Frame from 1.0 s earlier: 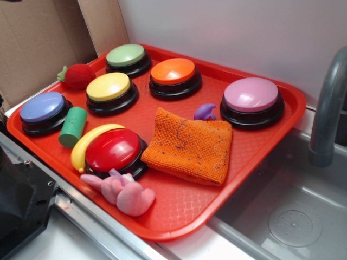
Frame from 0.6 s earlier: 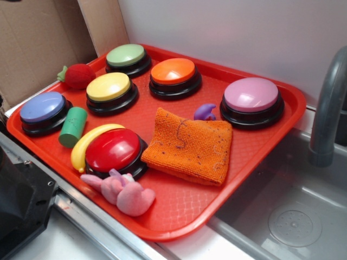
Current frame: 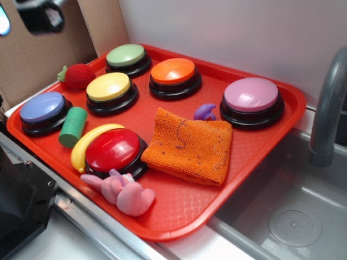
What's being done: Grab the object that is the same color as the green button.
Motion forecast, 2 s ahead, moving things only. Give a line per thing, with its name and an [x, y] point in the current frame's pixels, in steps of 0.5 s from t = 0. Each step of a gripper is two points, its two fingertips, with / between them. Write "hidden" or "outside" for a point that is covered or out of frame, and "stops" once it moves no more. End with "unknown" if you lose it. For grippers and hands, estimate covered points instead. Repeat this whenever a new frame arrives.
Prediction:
robot's right gripper: [3, 26]/[46, 23] [28, 82]/[73, 74] [43, 114]/[85, 105] [56, 128]/[95, 118] [66, 132]/[94, 124]

